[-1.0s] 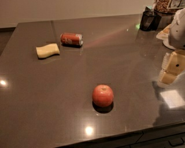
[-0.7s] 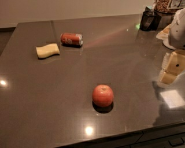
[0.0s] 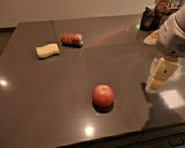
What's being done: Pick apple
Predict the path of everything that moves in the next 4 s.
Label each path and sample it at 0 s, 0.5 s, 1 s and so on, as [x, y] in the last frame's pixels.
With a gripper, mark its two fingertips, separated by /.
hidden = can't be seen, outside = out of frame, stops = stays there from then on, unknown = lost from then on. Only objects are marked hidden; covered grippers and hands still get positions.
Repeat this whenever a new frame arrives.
red apple: [103, 96] [103, 96] [103, 96] [103, 96] [103, 96] [102, 91] [102, 86] [100, 75] [99, 67]
robot gripper: [145, 42]/[150, 91] [129, 53]/[137, 103] [113, 65]/[125, 115] [104, 73]/[116, 118] [99, 79]/[108, 116] [98, 78]/[105, 107] [97, 76]/[103, 99] [94, 65]/[102, 89] [92, 57]/[101, 82]

